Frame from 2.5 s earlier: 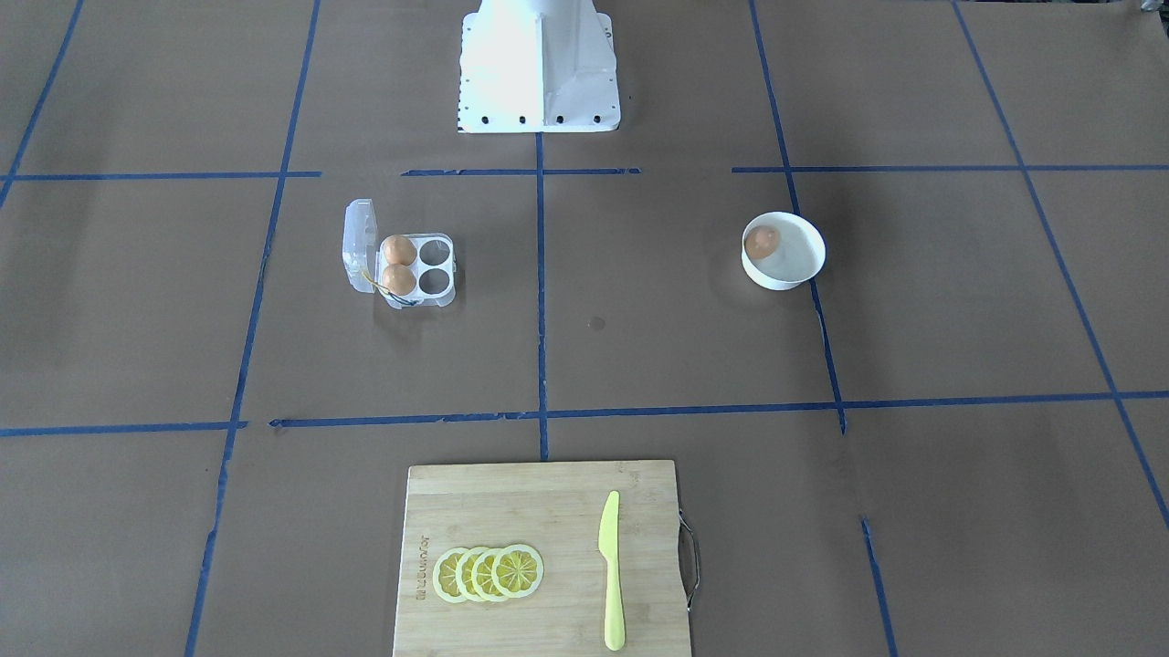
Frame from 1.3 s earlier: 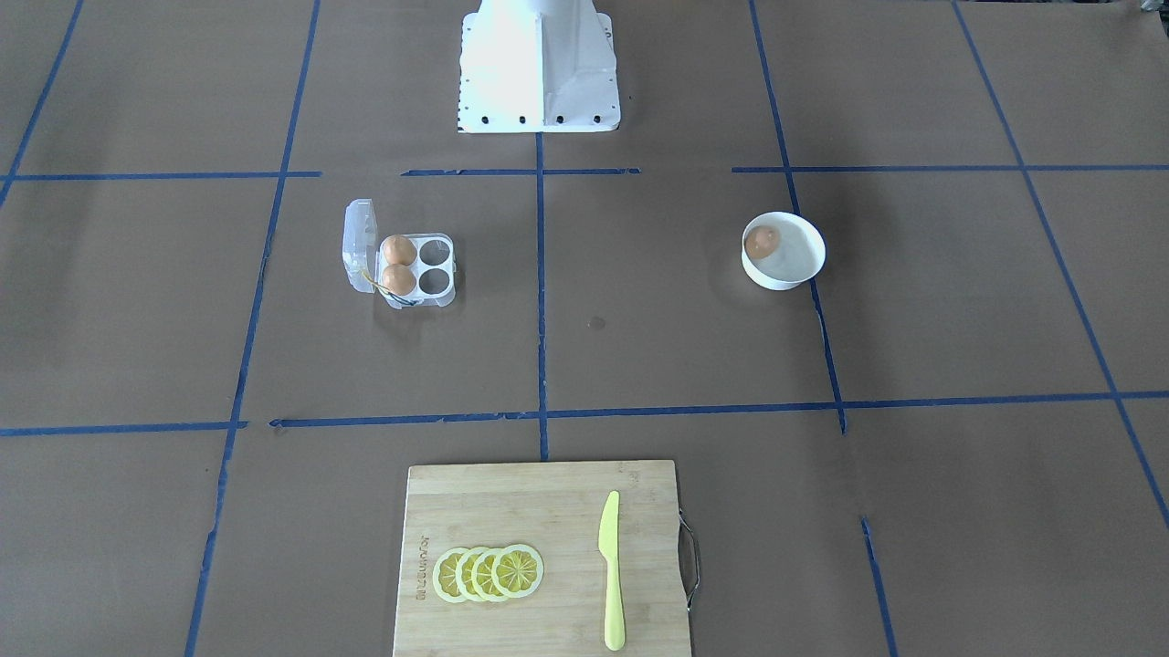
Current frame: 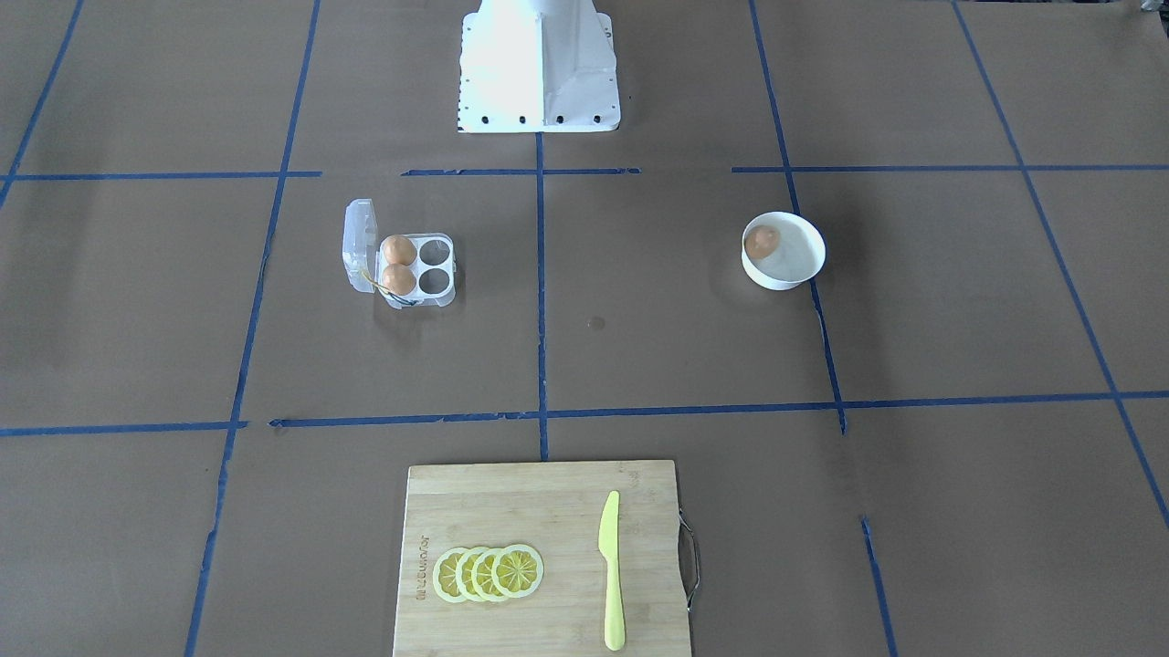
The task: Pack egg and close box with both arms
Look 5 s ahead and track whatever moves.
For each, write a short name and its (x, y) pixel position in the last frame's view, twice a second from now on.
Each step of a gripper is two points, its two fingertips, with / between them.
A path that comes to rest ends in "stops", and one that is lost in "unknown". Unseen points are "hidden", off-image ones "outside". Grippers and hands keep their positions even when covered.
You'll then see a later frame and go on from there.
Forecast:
robot's left gripper: outside outside outside outside outside/(1161, 295) (1165, 322)/(1085, 271) (992, 288)/(924, 247) (849, 259)/(797, 233) (819, 255)/(777, 235) (807, 253)/(767, 234) (798, 252)/(758, 233)

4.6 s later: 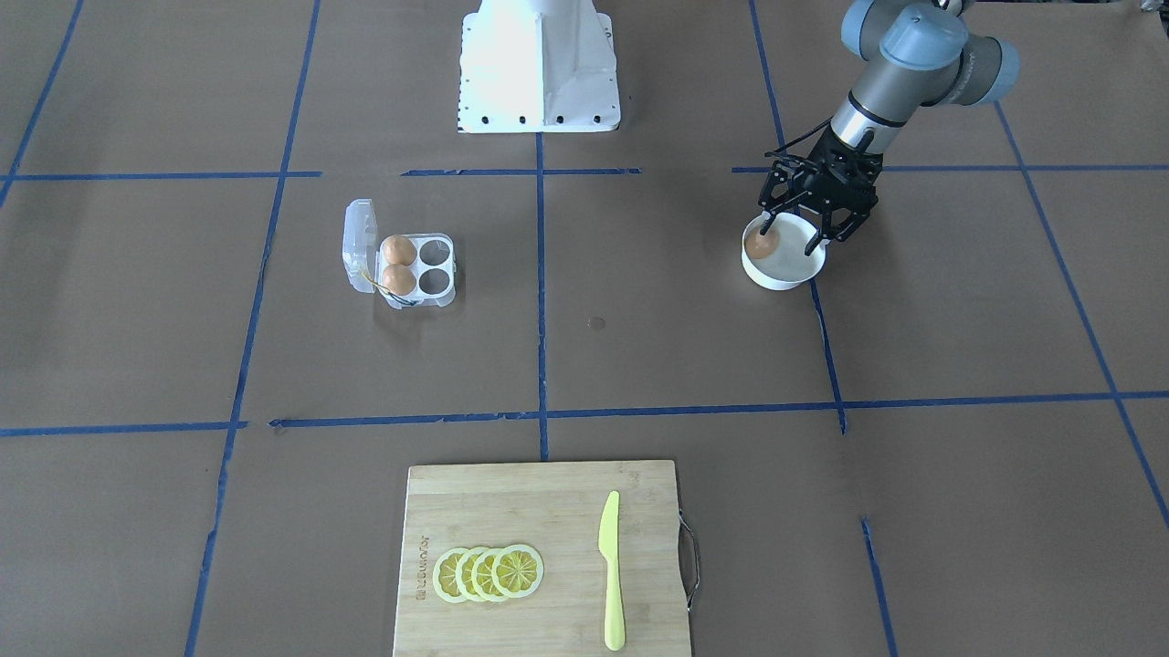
brown egg: (762, 241) (764, 240) (765, 239) (753, 241) (740, 243) (709, 243) (616, 236) (523, 229) (442, 224) (427, 233) (429, 239)
robot's left gripper: (805, 253)/(764, 234) (796, 251)/(756, 232) (786, 252)/(749, 234) (779, 252)/(751, 238) (774, 245)/(747, 230) (723, 259)/(695, 237) (603, 246)/(580, 216) (500, 230)/(481, 202) (446, 243)/(432, 217) (434, 252)/(421, 227) (427, 253)/(414, 226)

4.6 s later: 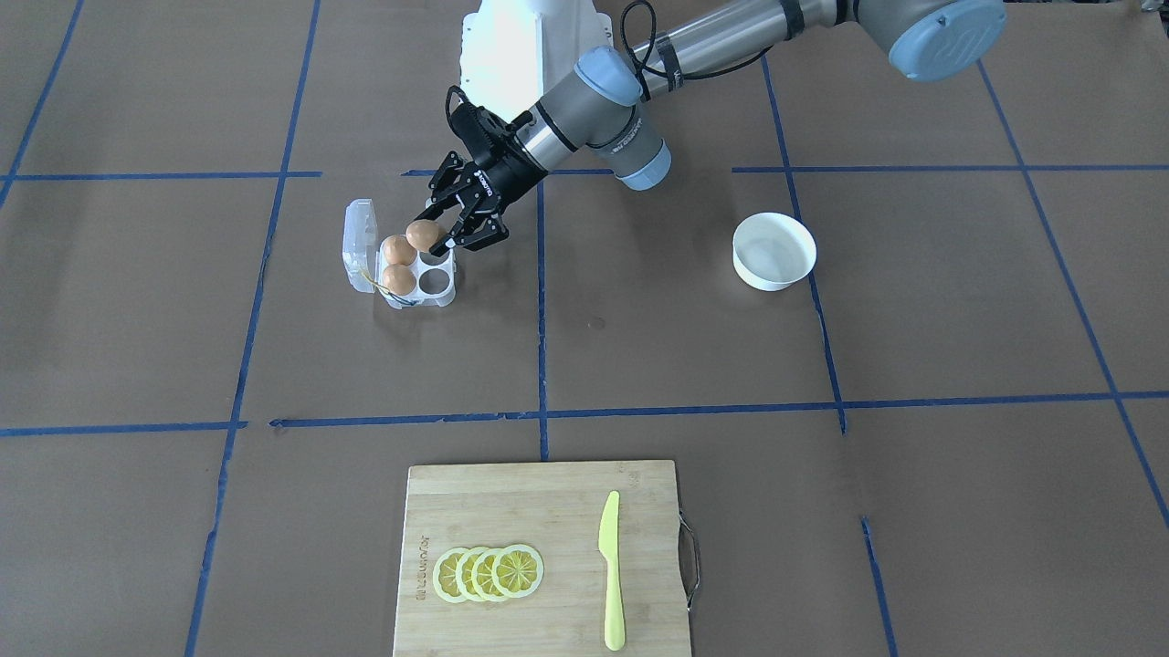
robot's left gripper: (432, 252)/(419, 227) (429, 254)/(413, 223) (435, 256)/(411, 208) (436, 265)/(411, 211) (559, 296)/(520, 240) (927, 361)/(845, 312) outside/(1128, 336) outside outside outside outside
robot's right gripper: outside outside outside outside outside outside outside outside outside (170, 254)/(114, 260) (333, 260)/(330, 260)

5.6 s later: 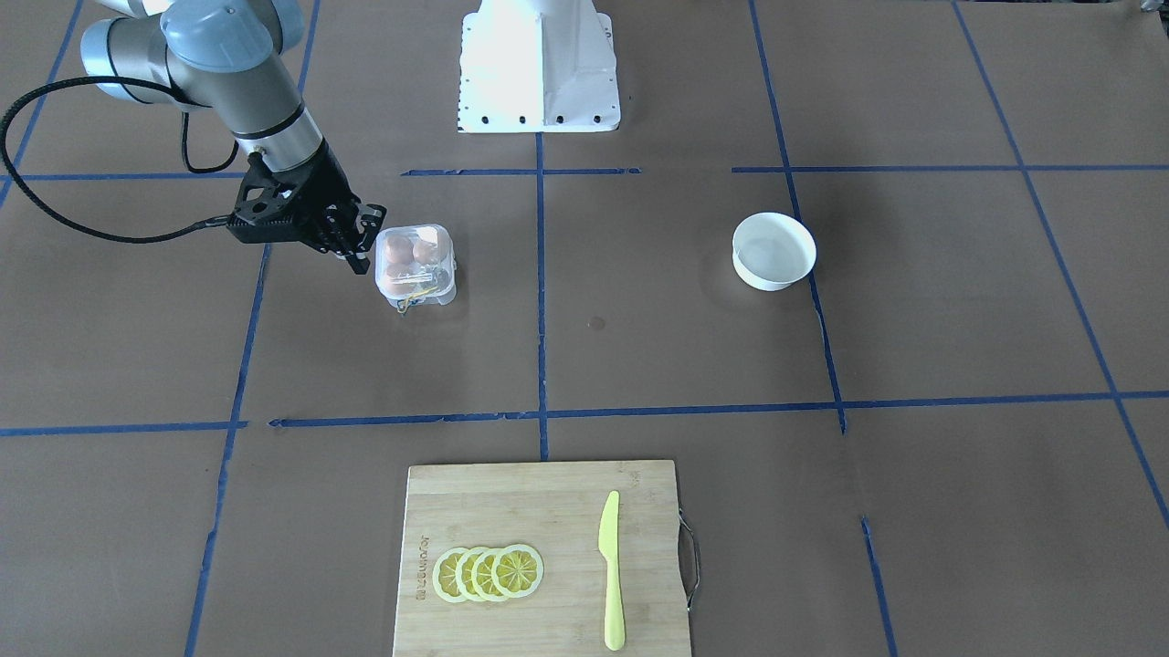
robot's right gripper: (363, 269)/(363, 269) (246, 288)/(240, 288) (21, 283)/outside outside outside outside stops

